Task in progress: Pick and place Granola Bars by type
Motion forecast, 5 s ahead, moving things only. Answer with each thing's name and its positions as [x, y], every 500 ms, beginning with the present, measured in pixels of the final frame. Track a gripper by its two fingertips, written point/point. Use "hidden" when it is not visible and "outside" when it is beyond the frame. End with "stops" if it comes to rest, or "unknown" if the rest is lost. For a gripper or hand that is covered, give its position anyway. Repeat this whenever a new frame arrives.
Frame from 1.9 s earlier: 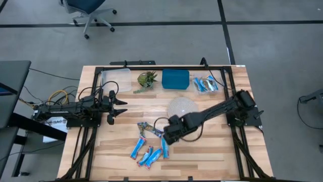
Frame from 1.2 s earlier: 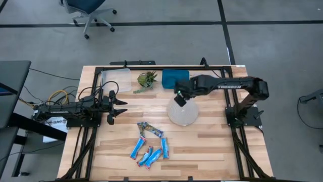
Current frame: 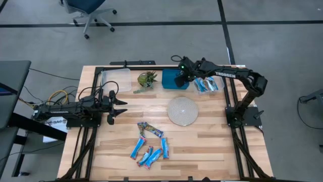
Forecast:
robot's right gripper: [183, 79]/[184, 79] [182, 79]/[185, 77] [175, 86]/[179, 82] [170, 102]/[173, 97] [170, 116]/[171, 110] [161, 123]/[162, 117] [156, 130]/[156, 124] [153, 133]/[154, 127] [153, 132]/[154, 129] [154, 131]/[154, 131] [153, 129]/[153, 129]

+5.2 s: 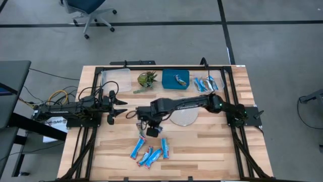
dark blue granola bar: [153, 125] [158, 106] [165, 89] [172, 76] [173, 73] [172, 77] [172, 80] stops
robot's right gripper: [153, 125]/[153, 125] [158, 105]/[158, 105] [164, 85]/[164, 85] [170, 71]/[170, 71] [174, 68]/[174, 68] [173, 75]/[174, 75] [173, 77]/[173, 77] [172, 77]/[174, 76] [162, 77]/[165, 75] [158, 96]/[159, 93] [167, 114]/[168, 111]

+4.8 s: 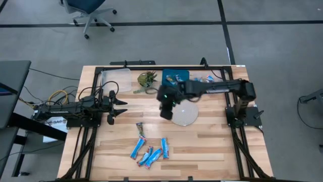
dark blue granola bar: [141, 131] [141, 131] [141, 131] [141, 131] [141, 131] [141, 131] [141, 131] [141, 131] [145, 130] [151, 127] [156, 124]
robot's left gripper: [128, 104]/[127, 109] [128, 104]/[127, 109] [128, 104]/[127, 109] [128, 104]/[127, 109] [128, 108]/[127, 109] [129, 108]/[132, 109] [135, 124]/[139, 125] [137, 130]/[142, 131] [139, 133]/[143, 133] [143, 131]/[144, 131] [157, 123]/[157, 123]
robot's right gripper: [161, 108]/[162, 104] [173, 121]/[174, 118] [175, 125]/[176, 122] [173, 124]/[174, 121] [173, 124]/[174, 121] [173, 121]/[174, 119] [173, 121]/[174, 119] [173, 122]/[174, 119] [173, 122]/[174, 119] [173, 122]/[174, 120] [170, 120]/[171, 118]

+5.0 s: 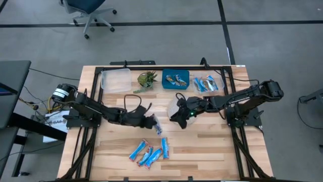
dark blue granola bar: [156, 124] [162, 120] [165, 117] [164, 116] [164, 116] [165, 114] [167, 112] [167, 111] [168, 111] [171, 102] [178, 84]
robot's left gripper: [157, 123]/[157, 123] [164, 116]/[165, 117] [166, 114]/[167, 114] [165, 114]/[165, 114] [165, 114]/[165, 114] [166, 110]/[167, 111] [168, 109]/[168, 110] [168, 108]/[168, 109] [165, 108]/[167, 111] [161, 111]/[163, 114] [157, 113]/[159, 116]
robot's right gripper: [170, 120]/[171, 118] [167, 112]/[167, 110] [165, 110]/[166, 108] [167, 109]/[168, 107] [166, 107]/[167, 104] [165, 109]/[166, 106] [165, 106]/[166, 104] [165, 105]/[165, 104] [166, 106]/[166, 105] [169, 98]/[170, 97] [177, 79]/[178, 78]

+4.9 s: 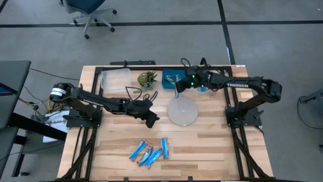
dark blue granola bar: [177, 86] [183, 75] [180, 78] [177, 79] [175, 80] [175, 80] hidden hidden [175, 80] stops
robot's left gripper: [158, 115]/[160, 118] [153, 109]/[155, 113] [140, 106]/[141, 110] [138, 104]/[139, 108] [138, 104]/[139, 108] [138, 107]/[139, 111] [134, 113]/[133, 117] [130, 111]/[129, 116] [127, 110]/[126, 115] [126, 110]/[125, 115] [126, 106]/[125, 110]
robot's right gripper: [176, 84]/[177, 83] [184, 70]/[186, 70] [179, 74]/[180, 73] [178, 73]/[181, 72] [176, 75]/[180, 73] [173, 76]/[176, 74] [170, 83]/[173, 80] [167, 89]/[170, 86] [164, 97]/[167, 93] [168, 102]/[169, 99] [179, 105]/[180, 101]

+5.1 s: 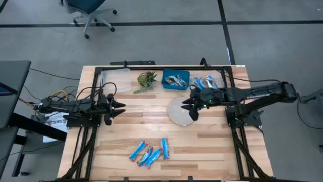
robot's left gripper: [126, 106]/[125, 110] [126, 106]/[125, 110] [126, 106]/[125, 110] [126, 106]/[125, 110] [126, 106]/[125, 110] [126, 107]/[125, 111] [124, 111]/[121, 113] [125, 118]/[123, 118] [129, 124]/[130, 125] [134, 139]/[135, 140] [139, 145]/[140, 146]
robot's right gripper: [181, 107]/[182, 103] [191, 111]/[191, 108] [196, 110]/[195, 107] [197, 111]/[197, 108] stops

